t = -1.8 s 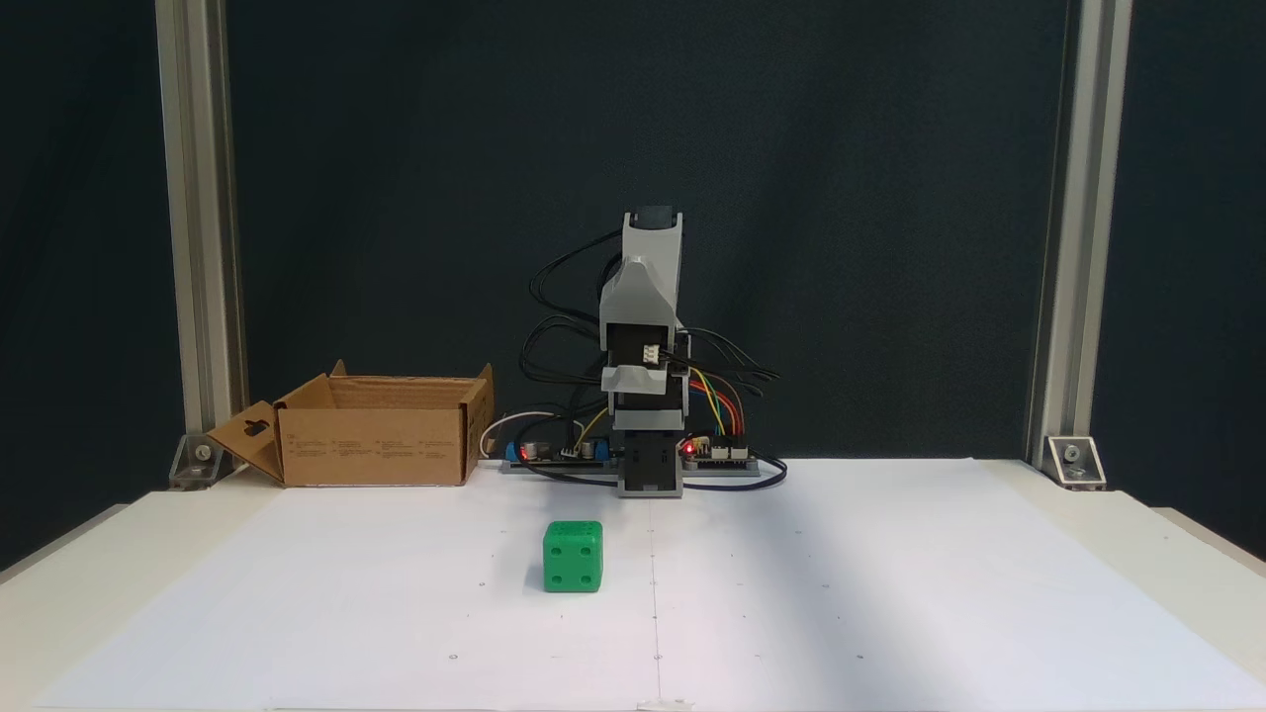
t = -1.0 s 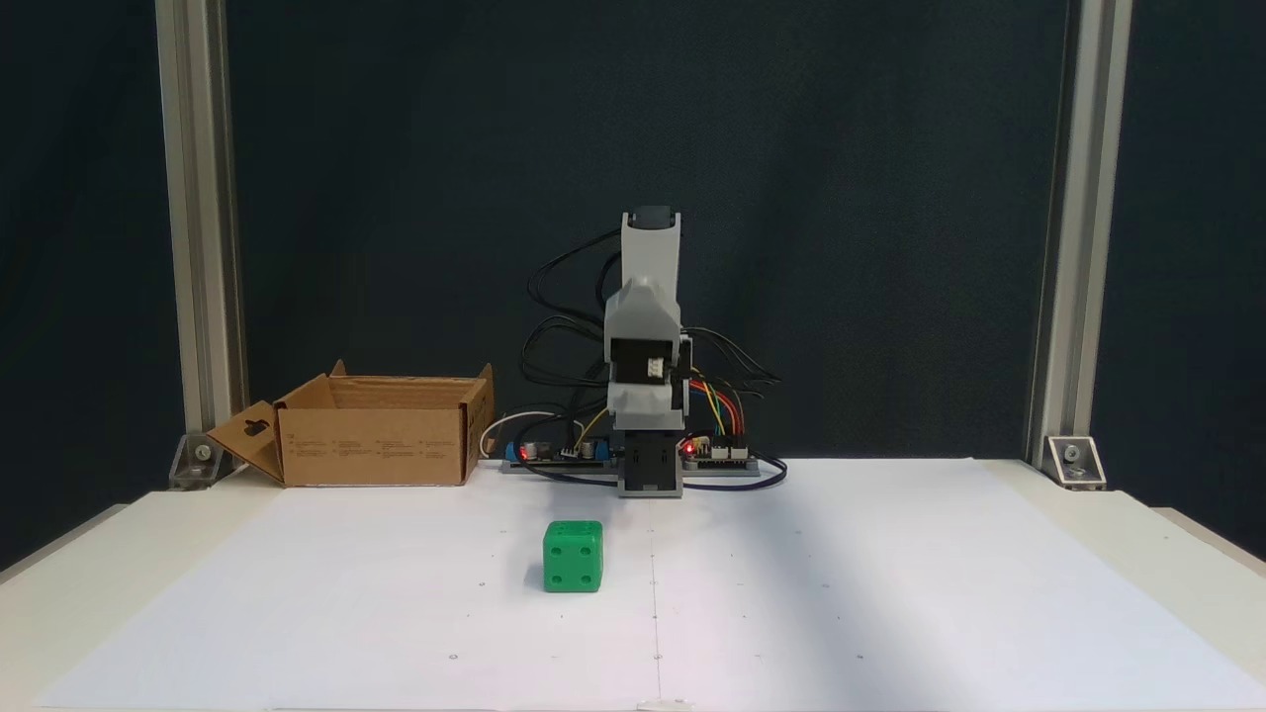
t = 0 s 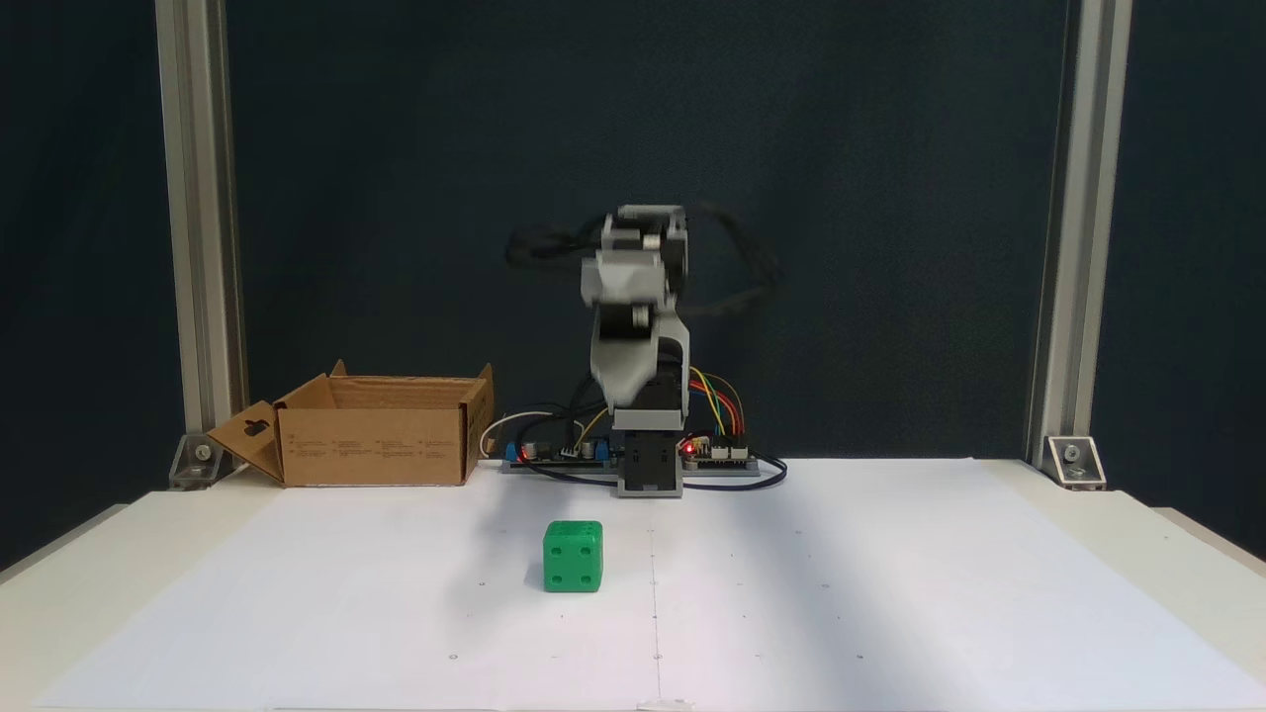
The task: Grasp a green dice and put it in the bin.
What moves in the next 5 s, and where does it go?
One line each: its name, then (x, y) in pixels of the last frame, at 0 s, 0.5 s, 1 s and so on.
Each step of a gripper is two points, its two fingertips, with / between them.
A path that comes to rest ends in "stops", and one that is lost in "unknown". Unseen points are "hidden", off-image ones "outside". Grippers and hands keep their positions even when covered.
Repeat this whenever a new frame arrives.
grey robot gripper: (617, 283)/(619, 400) (615, 247)/(625, 332) (613, 336)/(629, 360) (571, 359)/(595, 373) (529, 381)/(561, 385) (541, 401)/(560, 392) (555, 428)/(570, 414) (555, 434)/(572, 421) (553, 435)/(572, 424) (563, 455)/(579, 442) (566, 487)/(581, 467)

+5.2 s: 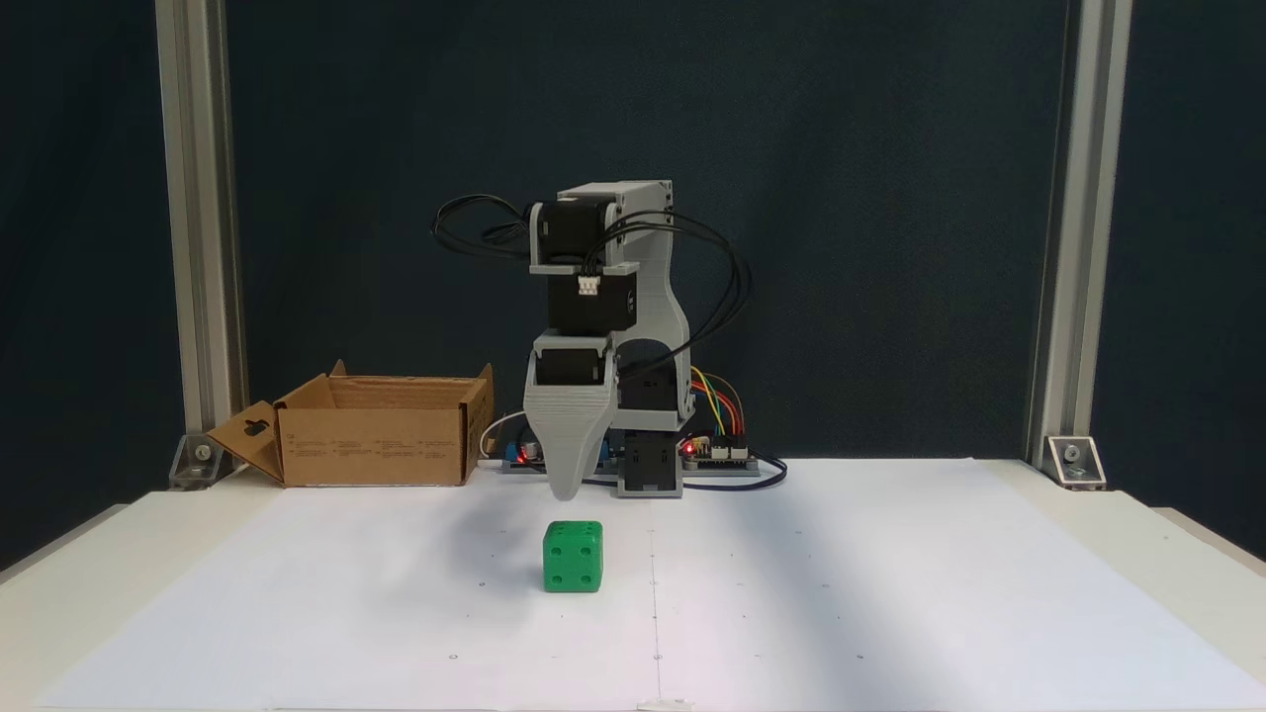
green dice: (574, 556) (574, 556) (574, 556) (574, 556) (574, 556) (574, 553) (559, 515) (522, 432) (447, 372) (366, 361) (369, 370)
grey robot gripper: (564, 498)/(580, 477) (561, 526)/(579, 499) (558, 560)/(576, 529) (553, 578)/(572, 545) (557, 591)/(574, 559) (561, 592)/(576, 561) (543, 552)/(566, 525) (497, 463)/(537, 446) (413, 394)/(470, 391) (329, 374)/(394, 379) (338, 381)/(398, 386)

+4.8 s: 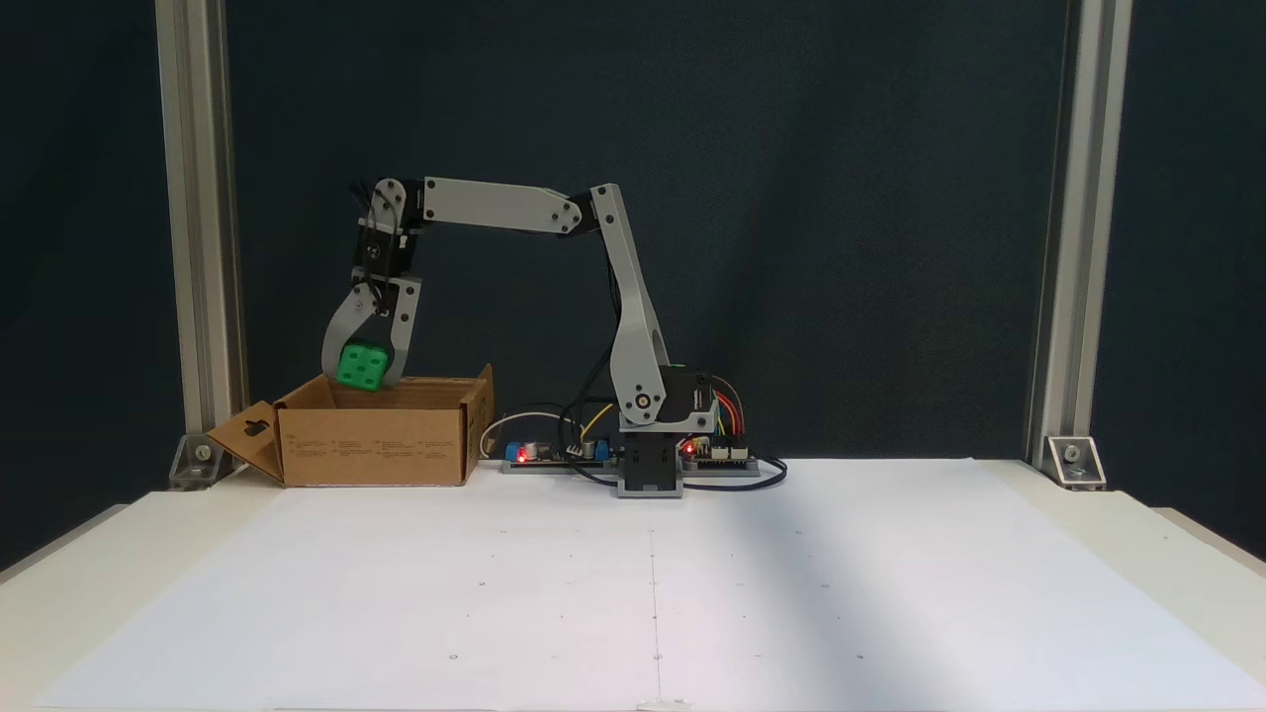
grey robot gripper: (330, 378)/(392, 382) (348, 386)/(406, 392) (339, 397)/(409, 402) (292, 325)/(378, 362) (406, 306)/(464, 361) (563, 305)/(582, 373) (624, 365)/(628, 434) (627, 344)/(627, 439) (631, 324)/(628, 442) (640, 347)/(636, 463) (649, 358)/(645, 469)

